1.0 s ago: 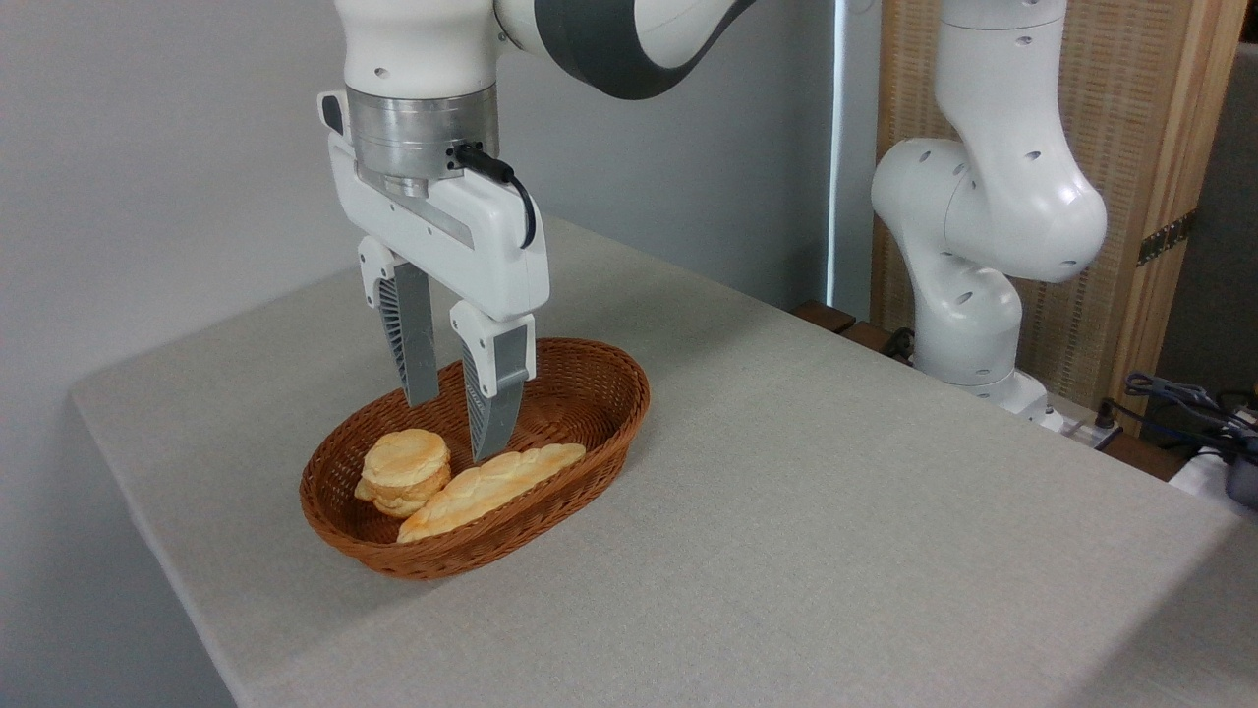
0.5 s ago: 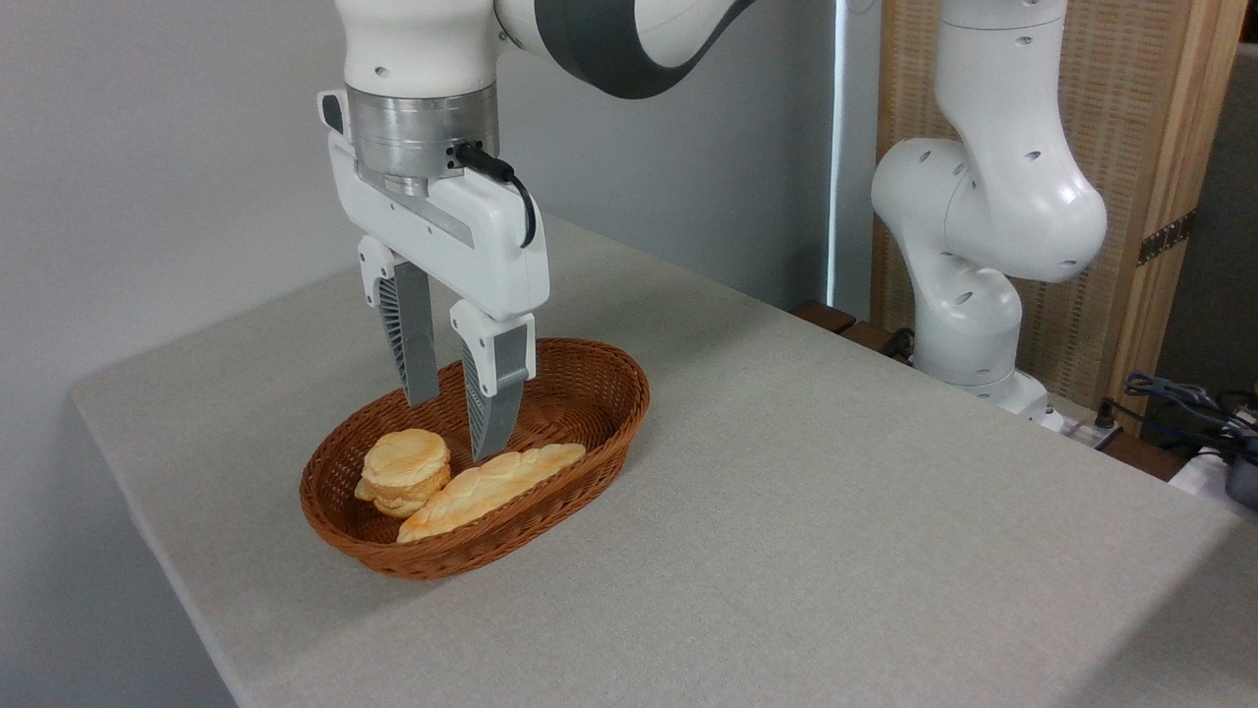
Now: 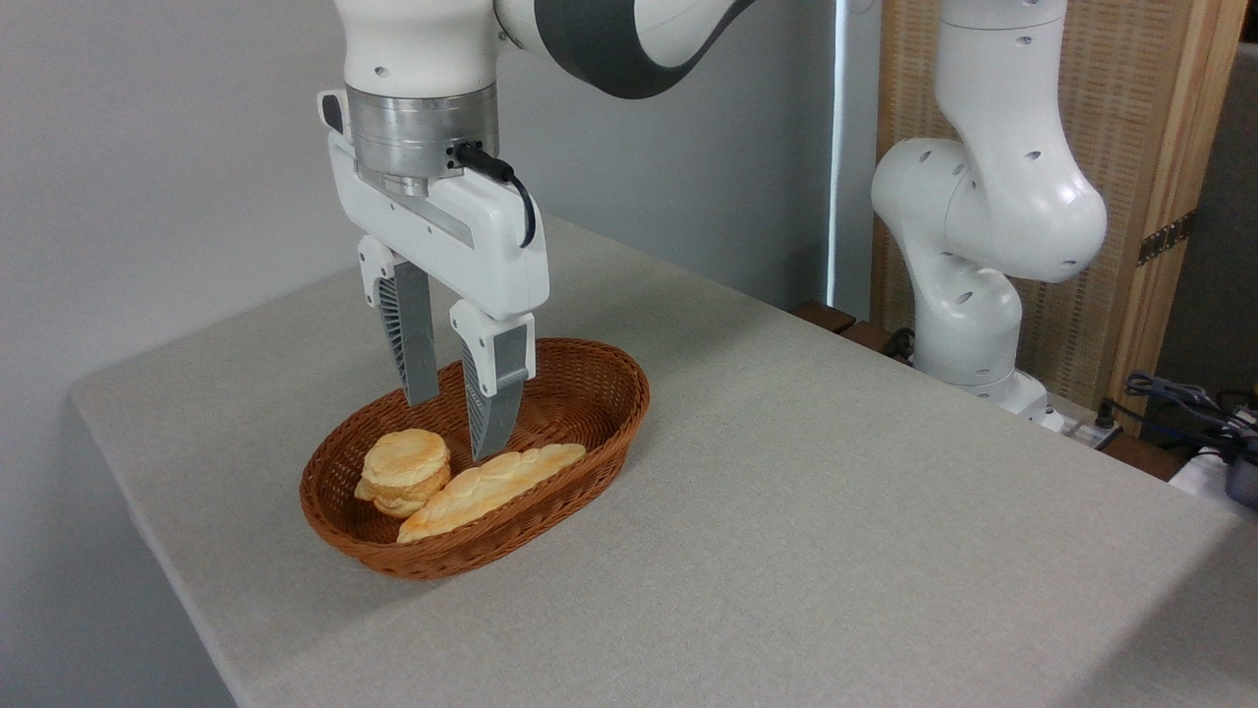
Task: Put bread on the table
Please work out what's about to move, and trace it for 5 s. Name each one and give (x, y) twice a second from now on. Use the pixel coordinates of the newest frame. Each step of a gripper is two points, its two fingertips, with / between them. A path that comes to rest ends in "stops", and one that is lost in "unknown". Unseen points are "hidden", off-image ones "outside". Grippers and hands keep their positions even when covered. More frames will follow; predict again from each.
round layered bread roll: (403, 472) (403, 472) (403, 472) (403, 472) (403, 472) (403, 472) (403, 472) (403, 472) (403, 472) (400, 469) (421, 444)
robot gripper: (482, 458)/(421, 403) (482, 458)/(421, 403) (480, 458)/(421, 401) (480, 458)/(421, 401) (474, 446)/(419, 391) (453, 464)/(413, 407) (431, 484)/(405, 426) (419, 502)/(400, 445) (414, 504)/(399, 456) (407, 492)/(396, 454) (433, 463)/(412, 426)

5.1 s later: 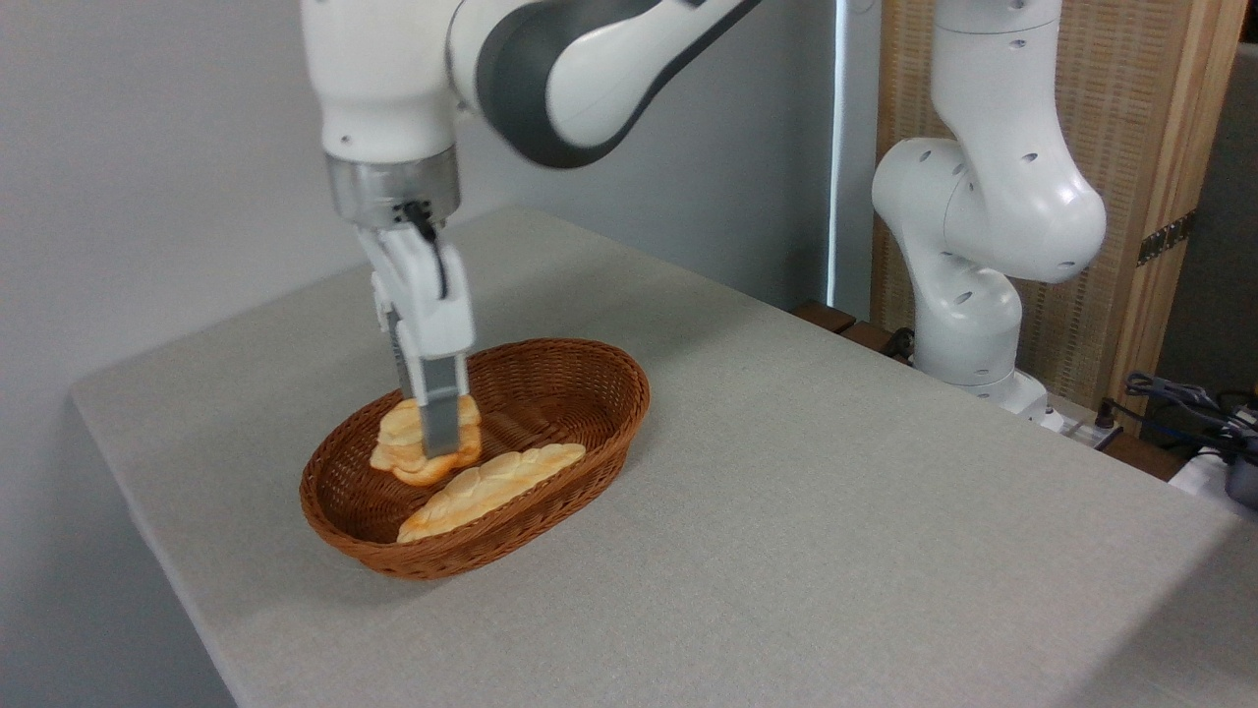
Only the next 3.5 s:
round layered bread roll: (427, 439) (509, 500) (534, 542) (559, 585) (568, 604) (572, 618) stops
robot gripper: (440, 456)/(417, 419) (529, 519)/(485, 474) (555, 566)/(510, 519) (581, 612)/(534, 563) (580, 621)/(526, 563) (574, 619)/(511, 551) (456, 521)/(409, 458) (413, 478)/(356, 415)

